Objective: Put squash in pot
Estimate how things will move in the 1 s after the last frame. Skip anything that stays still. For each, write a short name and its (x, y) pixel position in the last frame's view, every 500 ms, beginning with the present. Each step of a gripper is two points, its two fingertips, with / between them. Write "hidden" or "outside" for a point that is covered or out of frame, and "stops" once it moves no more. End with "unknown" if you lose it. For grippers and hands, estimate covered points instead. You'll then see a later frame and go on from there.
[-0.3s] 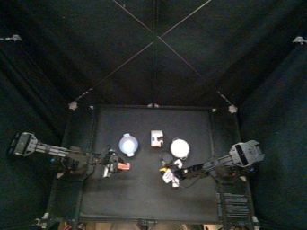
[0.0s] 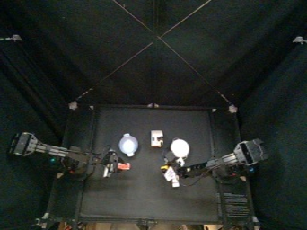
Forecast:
yellow squash: (166, 168) (179, 152) (177, 152)
robot's right gripper: (159, 171)/(165, 165) (172, 153)/(178, 149) (176, 147)/(184, 143)

